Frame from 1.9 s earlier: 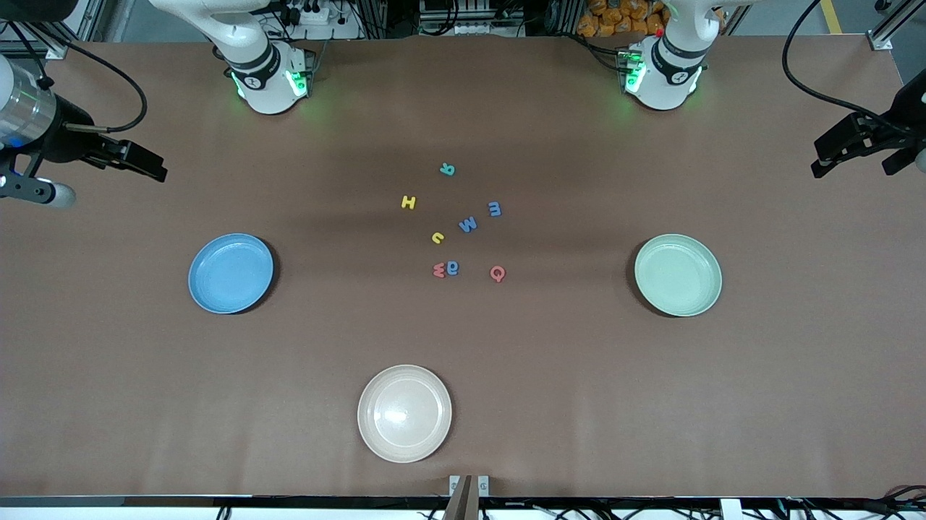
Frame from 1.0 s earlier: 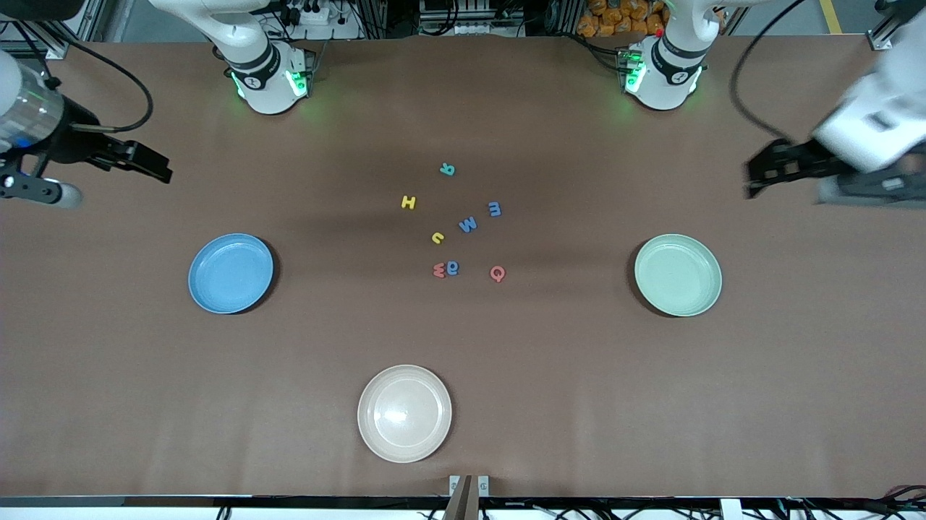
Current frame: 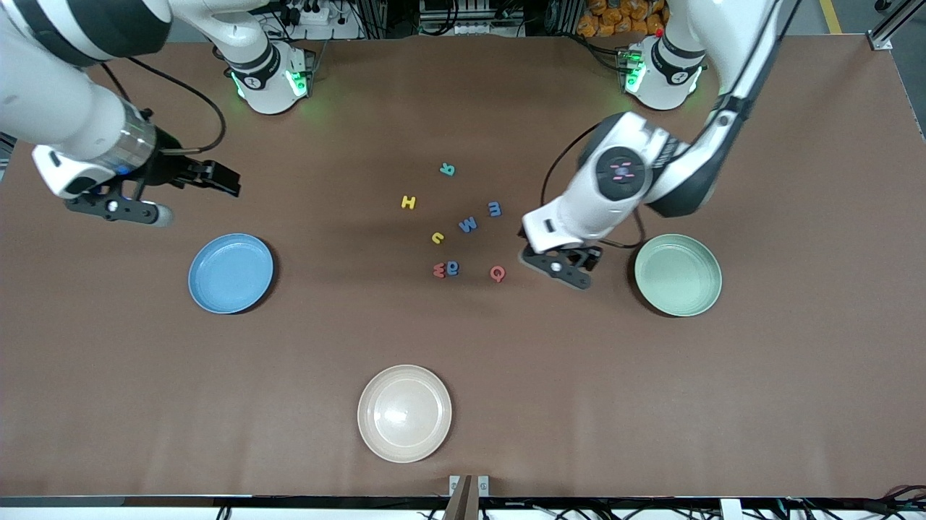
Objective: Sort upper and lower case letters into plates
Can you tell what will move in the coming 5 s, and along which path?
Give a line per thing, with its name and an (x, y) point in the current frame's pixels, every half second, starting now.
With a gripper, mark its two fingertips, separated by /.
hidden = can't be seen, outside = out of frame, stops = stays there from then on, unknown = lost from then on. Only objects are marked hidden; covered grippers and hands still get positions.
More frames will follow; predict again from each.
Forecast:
robot's left gripper: (530, 246)/(570, 265) (496, 245)/(530, 258) (485, 259)/(517, 270) (484, 263)/(514, 273) (486, 267)/(513, 275) (484, 267)/(509, 275) (487, 272)/(506, 278) (504, 294)/(518, 298) (578, 298)/(595, 302) (664, 285)/(682, 289) (674, 270)/(690, 274)
robot's right gripper: (187, 184)/(237, 191) (240, 191)/(284, 201) (279, 198)/(319, 214) (307, 200)/(343, 221) (332, 206)/(365, 229) (367, 207)/(397, 231) (400, 209)/(429, 232) (401, 212)/(429, 235) (409, 218)/(437, 239) (418, 223)/(445, 244) (422, 228)/(449, 249)

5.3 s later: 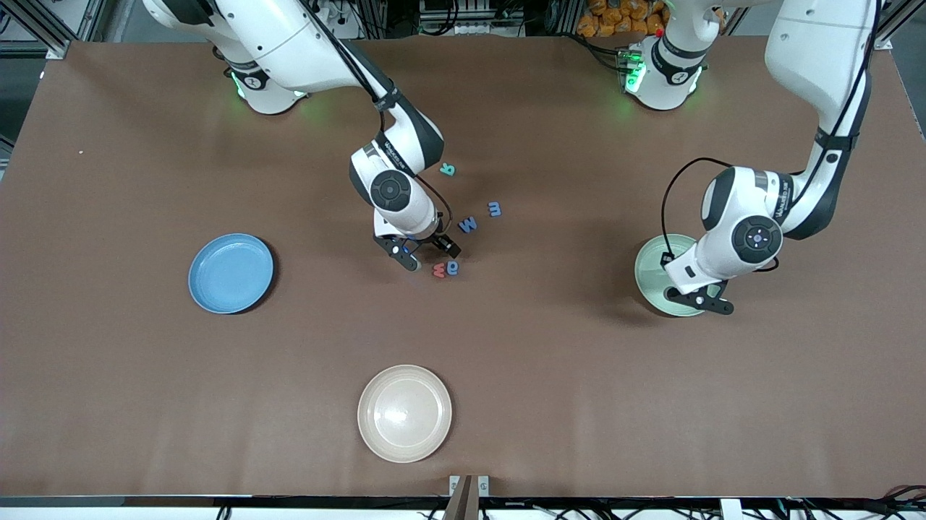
robot's left gripper: (673, 272)/(688, 276) (668, 277)/(708, 287) (640, 268)/(684, 283) (609, 256)/(655, 275) (586, 243)/(635, 260) (547, 227)/(594, 243) (514, 226)/(556, 244) (469, 224)/(503, 245) (452, 212)/(479, 236) (457, 210)/(479, 231) (461, 215)/(482, 234)
robot's right gripper: (424, 229)/(450, 250) (426, 228)/(451, 249) (430, 231)/(450, 247) (434, 234)/(448, 245) (438, 236)/(445, 243) (434, 236)/(441, 243) (388, 243)/(396, 250) (287, 257)/(295, 264) (221, 263)/(230, 269) (223, 266)/(232, 271) (208, 259)/(236, 276)

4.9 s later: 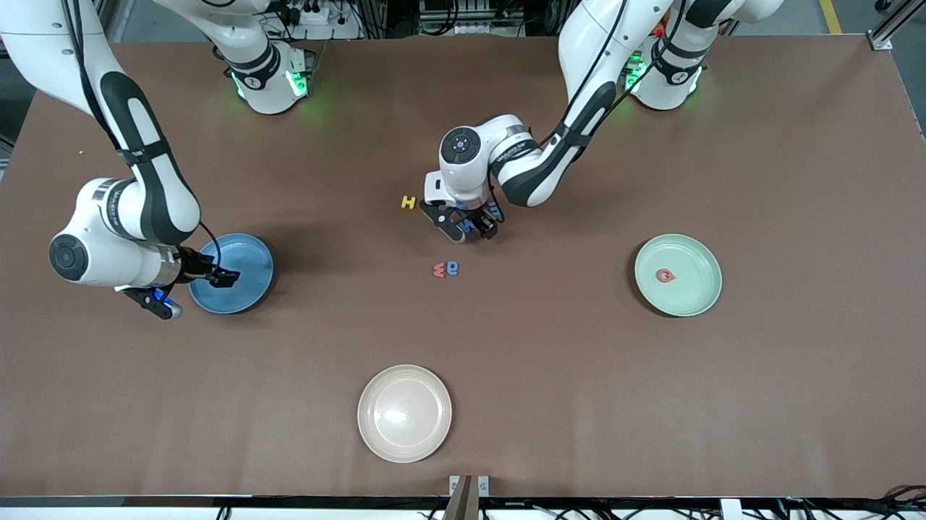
blue letter W: (467, 224) (467, 224) hidden hidden hidden hidden hidden hidden (686, 286) stops
robot's left gripper: (462, 214)/(483, 233) (462, 219)/(477, 233) (473, 239)/(484, 247) (562, 287)/(577, 293) (652, 295)/(669, 299) (676, 278)/(692, 282) (665, 281)/(702, 289) (628, 281)/(674, 293) (670, 246)/(727, 255) (673, 228)/(732, 237) (670, 211)/(730, 221)
robot's right gripper: (212, 261)/(235, 275) (194, 261)/(225, 280) (186, 264)/(218, 284) (217, 260)/(247, 284) (289, 255)/(320, 280) (354, 250)/(380, 277) (385, 261)/(398, 297) (409, 262)/(411, 300) (426, 259)/(427, 296) (432, 260)/(433, 296) (434, 259)/(436, 295)

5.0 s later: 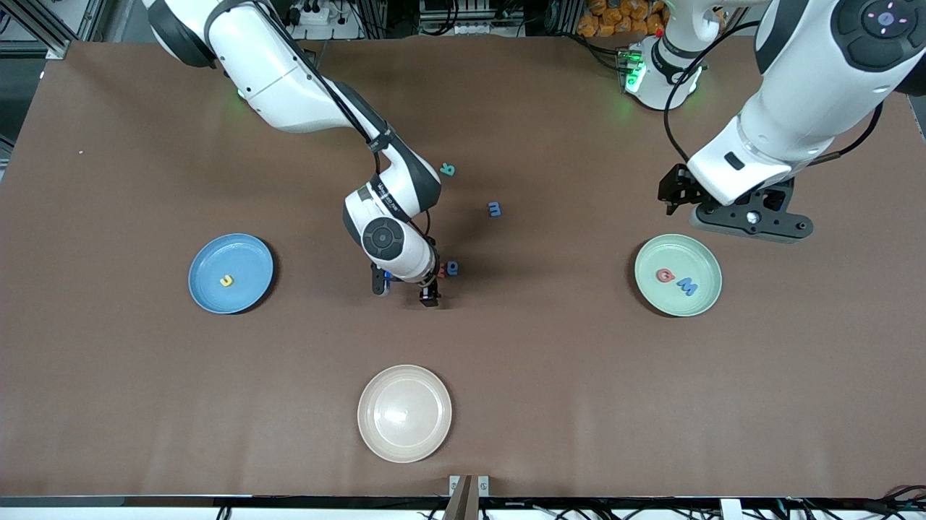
robot's left gripper: (670, 212)/(730, 221) (695, 210)/(757, 217) (734, 207)/(797, 210) (756, 199)/(818, 201) (746, 196)/(808, 199) (730, 196)/(790, 200) (723, 196)/(783, 201) (722, 198)/(782, 203) stops
robot's right gripper: (434, 259)/(435, 295) (437, 258)/(439, 293) (442, 262)/(443, 289) (442, 261)/(444, 288) (444, 259)/(446, 286) (443, 259)/(445, 286) (442, 259)/(444, 286) (441, 259)/(444, 285) (441, 261)/(442, 277) (435, 260)/(437, 276) (401, 260)/(404, 277)

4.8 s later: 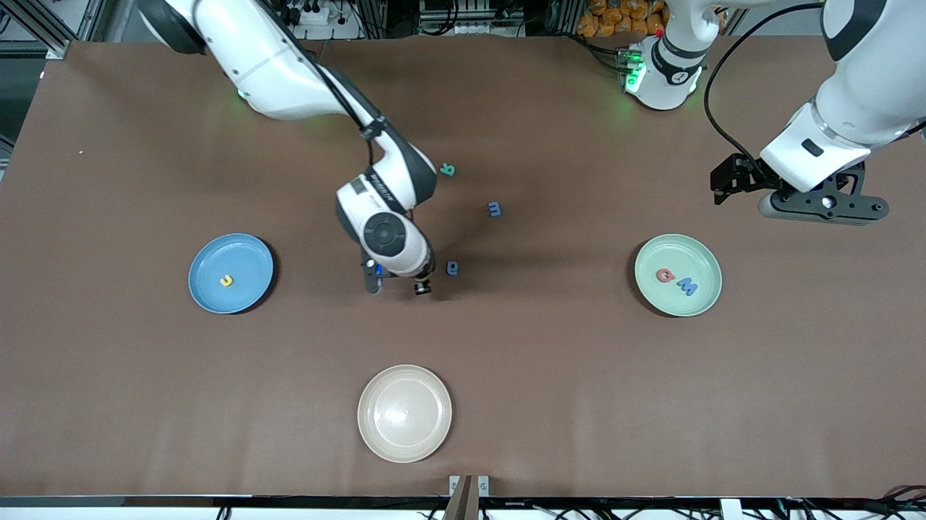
red letter w: hidden hidden (268, 260) (222, 263) (235, 286) hidden (240, 293) hidden hidden (240, 293) (240, 293)
robot's left gripper: (718, 200)/(778, 206) (709, 201)/(768, 208) (606, 201)/(659, 212) (494, 192)/(540, 197) (445, 185)/(485, 192) (403, 179)/(440, 186) (389, 185)/(425, 193) (391, 193)/(421, 198) (391, 199)/(418, 203) (398, 202)/(418, 205) (400, 203)/(412, 204)
robot's right gripper: (423, 261)/(425, 277) (356, 256)/(362, 273) (274, 251)/(283, 267) (222, 255)/(233, 269) (216, 260)/(227, 276) (217, 254)/(240, 283) (249, 262)/(279, 287) (274, 275)/(307, 296) (296, 281)/(332, 295) (322, 280)/(360, 288) (341, 276)/(380, 278)

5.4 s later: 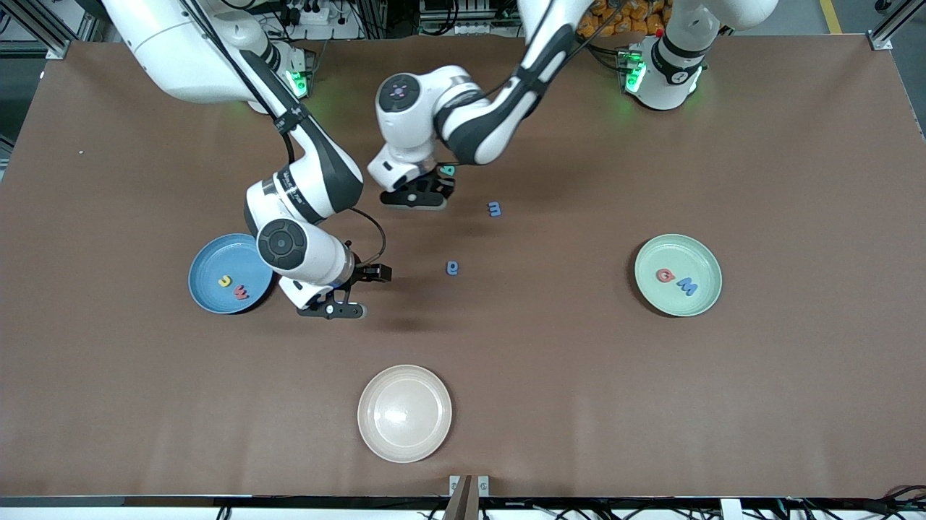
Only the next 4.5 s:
robot's left gripper: (418, 205)/(431, 205) (490, 220)/(505, 222) (606, 252)/(621, 252) (664, 259)/(679, 259) (674, 269)/(689, 269) (662, 275)/(703, 277) (658, 255)/(708, 256) (659, 235)/(712, 235) (664, 222)/(719, 221) (665, 220)/(720, 220)
robot's right gripper: (342, 277)/(381, 278) (346, 279)/(385, 281) (385, 276)/(424, 276) (413, 262)/(451, 264) (426, 262)/(463, 265) (433, 262)/(468, 267) (435, 263)/(470, 268) stops

